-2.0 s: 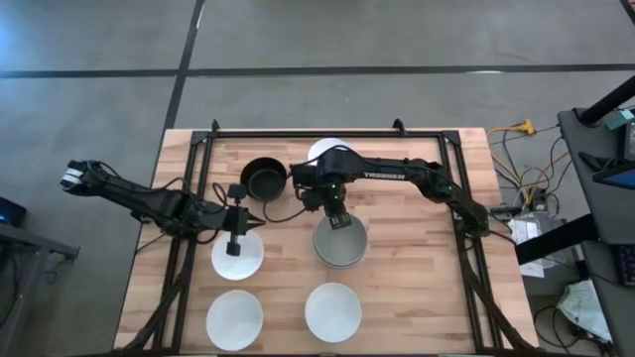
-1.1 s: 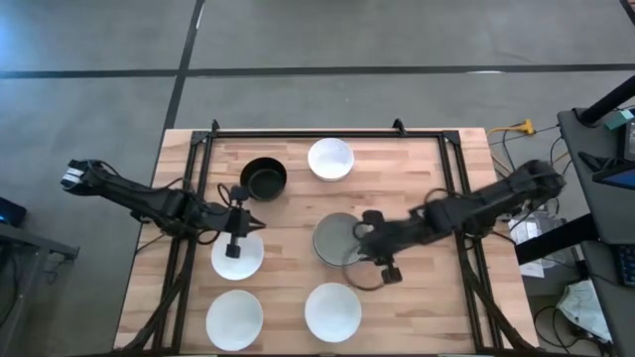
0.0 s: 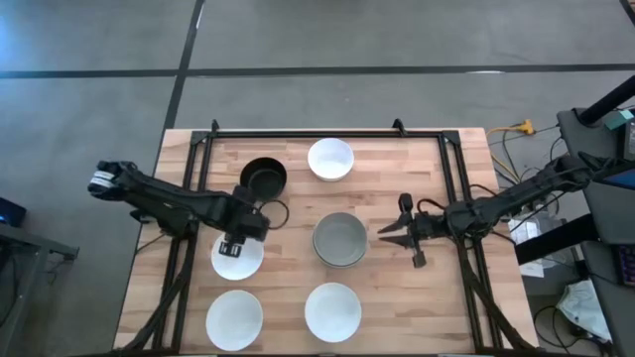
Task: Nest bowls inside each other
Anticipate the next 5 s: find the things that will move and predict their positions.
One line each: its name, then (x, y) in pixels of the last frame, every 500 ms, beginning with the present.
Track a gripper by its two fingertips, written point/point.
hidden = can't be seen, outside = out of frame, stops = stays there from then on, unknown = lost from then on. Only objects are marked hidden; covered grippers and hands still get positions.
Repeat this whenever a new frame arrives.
white bowl: (237, 255) (237, 255) (237, 255) (237, 255) (247, 249) (273, 238) (304, 239) (325, 240) (330, 238) (336, 237) (338, 237)
robot's left gripper: (251, 219)/(247, 231) (242, 218)/(241, 231) (244, 221)/(243, 233) (244, 228)/(243, 234) (248, 228)/(248, 228) (276, 207)/(276, 207) (311, 204)/(311, 204) (341, 209)/(341, 209) (351, 200)/(351, 200) (347, 204)/(347, 204) (346, 215)/(346, 215)
robot's right gripper: (378, 237)/(377, 232) (380, 236)/(379, 231) (380, 234)/(379, 230) (380, 234)/(379, 230) (380, 234)/(379, 230) (380, 235)/(379, 231) (386, 228)/(386, 225) (389, 222)/(389, 219) stops

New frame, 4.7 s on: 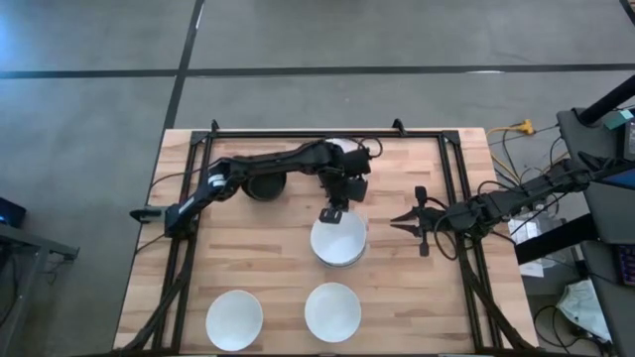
white bowl: (234, 320) (234, 320) (234, 320) (234, 320) (234, 320) (234, 320) (235, 319) (255, 293) (285, 258) (307, 249) (328, 240)
robot's left gripper: (347, 211)/(347, 211) (347, 211)/(347, 212) (346, 196)/(342, 208) (294, 228)/(291, 239) (253, 271)/(251, 283) (247, 285)/(246, 298) (245, 293)/(245, 294) (259, 270)/(259, 270) (294, 221)/(294, 221) (330, 209)/(330, 209) (349, 208)/(349, 208)
robot's right gripper: (390, 224)/(390, 222) (390, 224)/(390, 222) (390, 224)/(390, 222) (389, 228)/(389, 226) (388, 226)/(387, 224) (387, 225)/(387, 222) (387, 225)/(387, 222) (388, 224)/(387, 222) (392, 241)/(391, 238) stops

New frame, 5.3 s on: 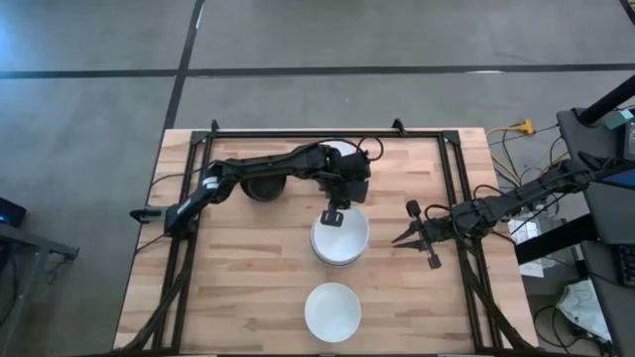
robot's left gripper: (349, 206)/(349, 206) (345, 207)/(345, 207) (344, 189)/(340, 202) (317, 210)/(315, 223) (310, 215)/(308, 228) (313, 219)/(311, 232) (318, 222)/(316, 236) (322, 225)/(320, 238) (325, 227)/(322, 240) (326, 234)/(322, 248) (324, 232)/(321, 246)
robot's right gripper: (393, 246)/(392, 243) (393, 246)/(392, 243) (392, 244)/(391, 242) (377, 221)/(377, 219) (352, 219)/(351, 217) (342, 218)/(342, 216) (349, 222)/(349, 220) (348, 229)/(348, 227) (347, 232)/(347, 230) (348, 243)/(348, 241) (349, 242)/(348, 240)

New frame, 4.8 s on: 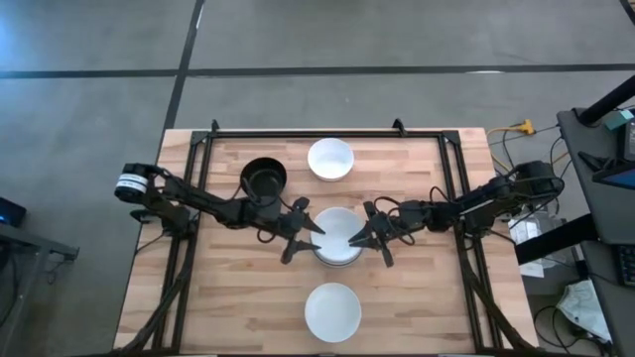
white bowl: (332, 312) (332, 312) (332, 312) (332, 312) (332, 312) (333, 311) (336, 303) (328, 294) (330, 251) (337, 221) (337, 225)
robot's left gripper: (326, 234)/(322, 248) (313, 229)/(309, 243) (297, 250)/(291, 264) (295, 248)/(290, 262) (294, 251)/(289, 265) (294, 251)/(289, 265) (294, 251)/(289, 265) (291, 250)/(287, 264) (286, 229)/(284, 244) (280, 223)/(279, 238) (280, 223)/(279, 238)
robot's right gripper: (349, 244)/(348, 242) (358, 245)/(357, 243) (374, 299)/(372, 296) (362, 323)/(355, 313) (358, 330)/(352, 323) (357, 326)/(356, 325) (357, 323)/(357, 323) (350, 321)/(350, 321) (346, 272)/(346, 272) (350, 246)/(350, 246) (351, 249)/(351, 249)

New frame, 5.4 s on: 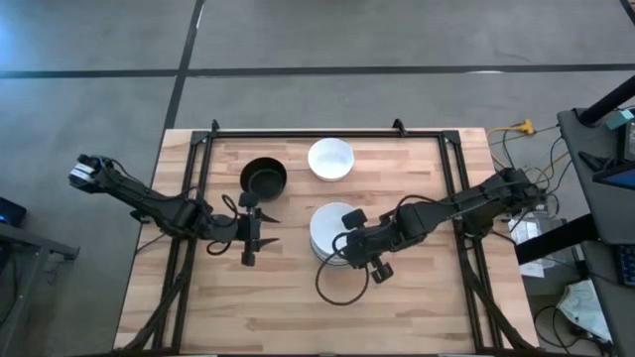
black bowl: (263, 178) (263, 178) (263, 178) (263, 178) (263, 178) (263, 178) (263, 178) (263, 178) (264, 178) (267, 174) (301, 208)
robot's left gripper: (280, 223)/(280, 238) (281, 224)/(280, 238) (281, 224)/(280, 238) (281, 224)/(280, 238) (281, 224)/(280, 238) (277, 215)/(278, 229) (279, 184)/(283, 195) (277, 183)/(282, 193) (277, 190)/(279, 194) (275, 193)/(275, 193) (290, 232)/(290, 232)
robot's right gripper: (351, 253)/(351, 253) (351, 255)/(351, 255) (351, 256)/(351, 256) (351, 256)/(350, 253) (349, 256)/(347, 250) (370, 256)/(369, 251) (374, 232)/(374, 227) (390, 210)/(390, 206) (388, 211)/(388, 207) (386, 209)/(386, 205) (385, 205)/(386, 201)

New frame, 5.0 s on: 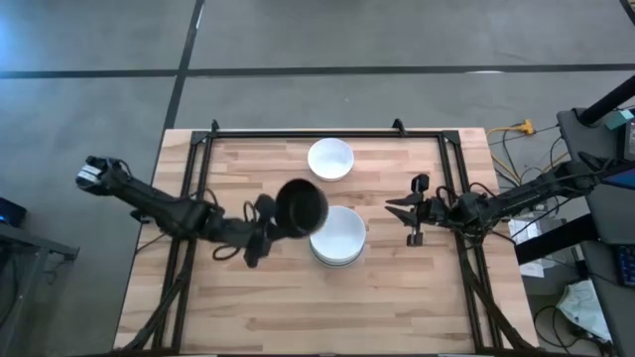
black bowl: (301, 208) (321, 229) (336, 231) (340, 229) stops
robot's left gripper: (290, 232)/(290, 232) (301, 244)/(301, 244) (312, 246)/(312, 246) (317, 236)/(317, 236) (314, 238)/(314, 238) (316, 240)/(316, 240) (313, 241)/(313, 241) (313, 243)/(313, 243) (316, 244)/(316, 244) (318, 241)/(318, 242) (319, 237)/(312, 242)

